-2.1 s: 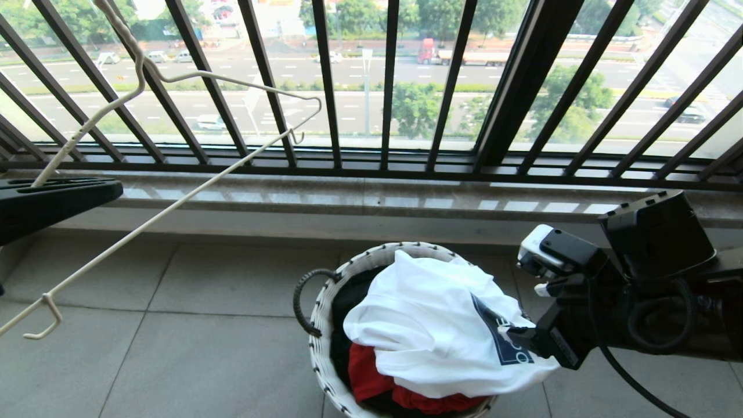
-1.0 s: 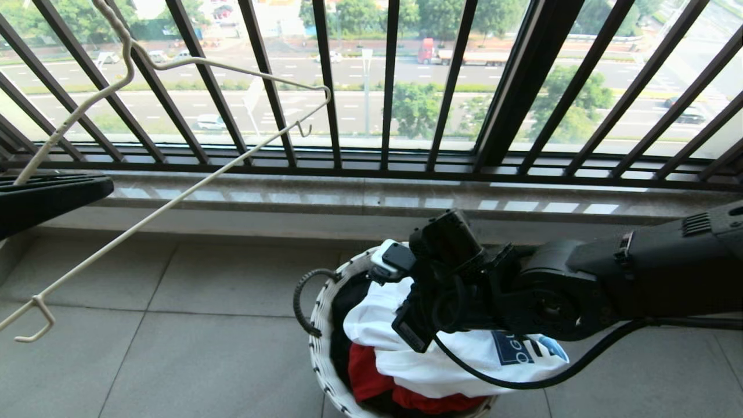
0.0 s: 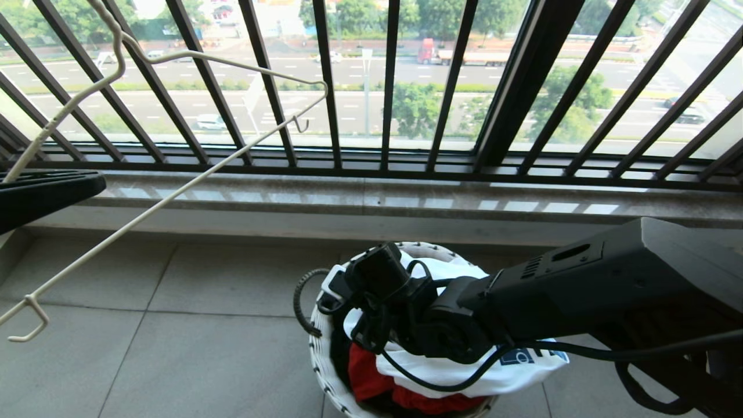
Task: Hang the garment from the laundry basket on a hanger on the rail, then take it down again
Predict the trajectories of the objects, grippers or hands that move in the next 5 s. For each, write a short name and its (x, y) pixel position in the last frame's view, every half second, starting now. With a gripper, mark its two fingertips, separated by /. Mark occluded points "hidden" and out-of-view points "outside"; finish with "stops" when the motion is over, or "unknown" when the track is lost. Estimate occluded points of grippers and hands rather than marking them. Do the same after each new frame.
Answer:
white T-shirt with blue print: (447, 327) (447, 327) (448, 326) (452, 326) (455, 326) (453, 326) (450, 325) (448, 326) (443, 316) (441, 310) (441, 308)
cream wire hanger: (136, 130) (134, 129) (134, 129) (132, 128) (131, 127) (128, 125) (126, 125) (130, 130) (144, 145) (152, 154) (152, 154)
robot's left gripper: (96, 175)/(100, 178) (94, 175)/(98, 177) (93, 175)/(97, 177) (92, 174)/(96, 177) (90, 173)/(94, 175) (85, 172)/(89, 174) (79, 171)/(83, 174) (85, 177)/(89, 180) (108, 190)/(112, 193) (116, 197)/(119, 200) (115, 198)/(119, 200)
robot's right gripper: (355, 332)/(380, 289) (362, 314)/(390, 272) (370, 304)/(399, 263) (382, 289)/(398, 267) (390, 272)/(390, 271) (373, 265)/(373, 264) (361, 270)/(362, 269) (357, 266)/(357, 266) (363, 237)/(364, 236) (375, 219)/(377, 219) (380, 217)/(381, 216)

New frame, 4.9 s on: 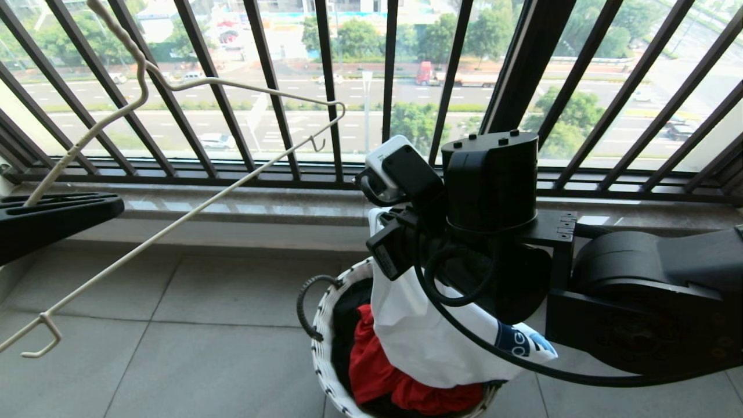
white T-shirt with blue print: (441, 308) (436, 306) (429, 305) (420, 308) (413, 313) (411, 309) (411, 294) (414, 286) (414, 281) (408, 283) (404, 286)
cream wire hanger: (152, 154) (150, 155) (149, 156) (148, 157) (146, 156) (153, 168) (173, 196) (197, 236) (234, 223) (261, 223) (251, 192)
robot's left gripper: (116, 198)/(119, 201) (113, 198)/(116, 201) (112, 198)/(115, 201) (111, 199)/(114, 202) (109, 198)/(112, 201) (114, 209)/(117, 212) (132, 232)/(136, 236) (137, 289)/(139, 295) (184, 271)/(187, 275) (217, 267)/(220, 271) (213, 231)/(216, 234)
robot's right gripper: (379, 218)/(380, 217) (383, 217)/(384, 216) (383, 222)/(384, 222) (383, 223)/(384, 222) (384, 226)/(385, 225) (388, 217)/(389, 216) (409, 184)/(410, 183) (413, 163)/(414, 163) (413, 158)/(414, 158) (405, 159)/(406, 158) (405, 157)/(406, 157)

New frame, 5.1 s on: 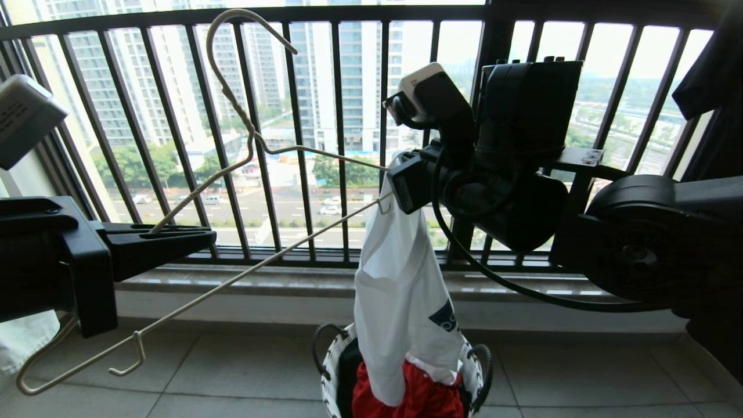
white T-shirt with blue print: (404, 287) (395, 293) (386, 299) (377, 305) (377, 303) (377, 301) (373, 296) (362, 297) (353, 292) (353, 285) (355, 280)
cream wire hanger: (250, 188) (252, 195) (254, 202) (255, 209) (248, 210) (241, 211) (252, 206) (264, 210) (271, 209) (283, 205) (294, 202)
robot's left gripper: (210, 230)/(214, 232) (208, 229)/(212, 231) (215, 230)/(219, 232) (217, 235)/(221, 237) (204, 234)/(208, 236) (201, 237)/(206, 239) (213, 232)/(218, 234) (232, 233)/(237, 235) (238, 229)/(242, 231) (246, 216)/(251, 217) (269, 213)/(273, 214)
robot's right gripper: (405, 157)/(406, 157) (406, 156)/(407, 155) (387, 167)/(388, 166) (352, 181)/(353, 180) (368, 173)/(369, 172) (371, 169)/(371, 169) (349, 170)/(350, 169) (326, 168)/(328, 167) (300, 164)/(302, 163) (290, 167)/(291, 166) (286, 157)/(287, 156)

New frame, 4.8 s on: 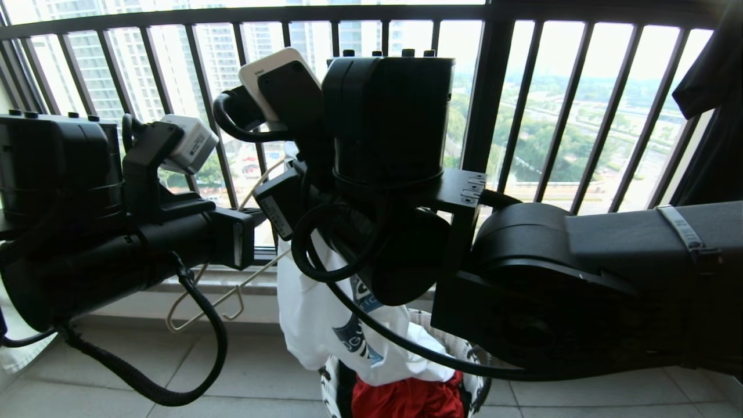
white T-shirt with blue print: (354, 281) (356, 280) (358, 278) (361, 276) (363, 271) (363, 268) (363, 268) (363, 268) (364, 265) (365, 257) (365, 255)
cream wire hanger: (291, 202) (298, 202) (304, 201) (315, 194) (326, 182) (330, 176) (330, 175) (331, 175) (331, 174) stops
robot's left gripper: (260, 210)/(265, 211) (275, 221)/(279, 222) (291, 217)/(295, 218) (300, 208)/(304, 209) (307, 201)/(311, 202) (311, 196)/(315, 197) (313, 200)/(317, 201) (316, 199)/(319, 200) (314, 195)/(318, 195) (311, 189)/(314, 190) (309, 186)/(313, 186)
robot's right gripper: (289, 164)/(291, 164) (283, 155)/(284, 154) (280, 157)/(281, 156) (301, 156)/(302, 155) (325, 155)/(327, 154) (336, 150)/(337, 150) (336, 131)/(337, 131) (334, 129)/(335, 129) (316, 139)/(352, 121) (314, 152)/(373, 121) (362, 126)/(397, 109)

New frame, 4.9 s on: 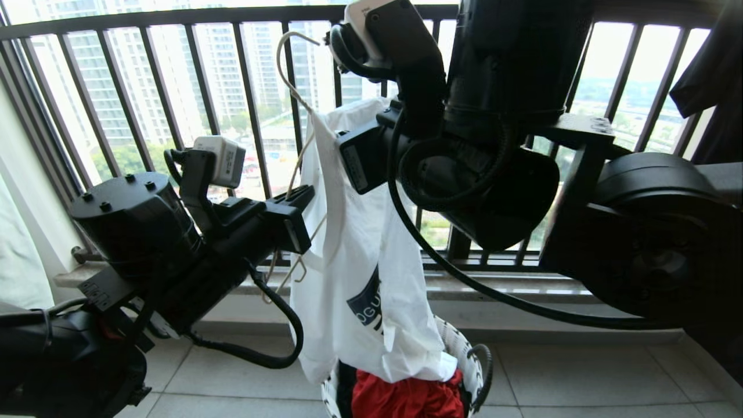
white T-shirt with blue print: (365, 252) (367, 262) (367, 281) (373, 301) (381, 311) (385, 320) (392, 325) (401, 330) (414, 337) (426, 339) (437, 333)
cream wire hanger: (330, 164) (333, 180) (329, 201) (332, 224) (332, 236) (326, 248) (320, 252) (316, 252) (317, 247) (320, 239) (323, 230)
robot's left gripper: (308, 186)/(312, 186) (317, 202)/(321, 203) (311, 223)/(314, 224) (315, 252)/(317, 254) (312, 270)/(313, 273) (303, 288)/(303, 292) (292, 303)/(291, 307) (282, 304)/(282, 309) (275, 293)/(274, 298) (269, 289)/(268, 294) (271, 277)/(268, 291)
robot's right gripper: (343, 137)/(387, 114) (409, 123)/(411, 122) (435, 126)/(436, 125) (441, 160)/(444, 156) (431, 203)/(458, 155) (421, 225)/(445, 157) (404, 271)/(417, 187) (369, 295)/(383, 202) (363, 272)/(372, 222) (367, 243)/(369, 235) (374, 232)/(376, 225)

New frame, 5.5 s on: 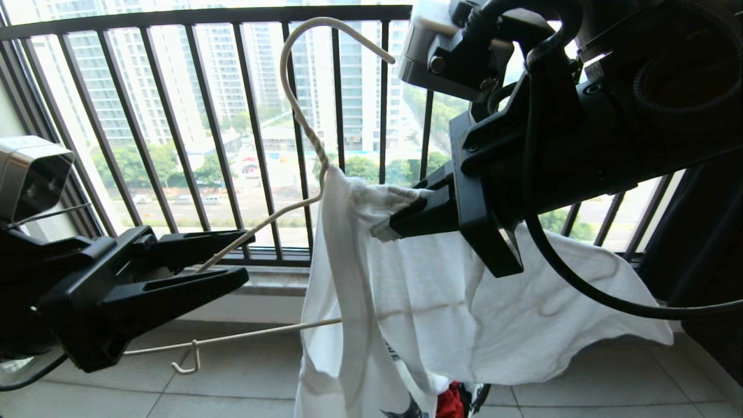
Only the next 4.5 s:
white T-shirt with blue print: (447, 327) (450, 310) (444, 273) (437, 241) (433, 228) (421, 232) (417, 235) (417, 232) (423, 229) (428, 226)
cream wire hanger: (326, 221) (355, 195) (369, 153) (374, 114) (377, 89) (354, 94) (335, 98) (334, 93) (349, 85) (362, 79)
robot's left gripper: (251, 232)/(242, 269) (164, 151)/(139, 169) (149, 128)/(142, 122) (179, 154)/(178, 152) (268, 208)/(269, 207) (286, 225)/(313, 218) (285, 224)/(325, 216) (287, 226)/(334, 220) (274, 227)/(329, 230) (245, 211)/(303, 215)
robot's right gripper: (379, 230)/(380, 223) (396, 216)/(398, 211) (408, 168)/(410, 163) (405, 118)/(408, 115) (400, 105)/(404, 102) (382, 109)/(386, 106) (365, 115)/(370, 112) (364, 111)/(369, 108) (379, 104)/(384, 101) (396, 96)/(400, 93)

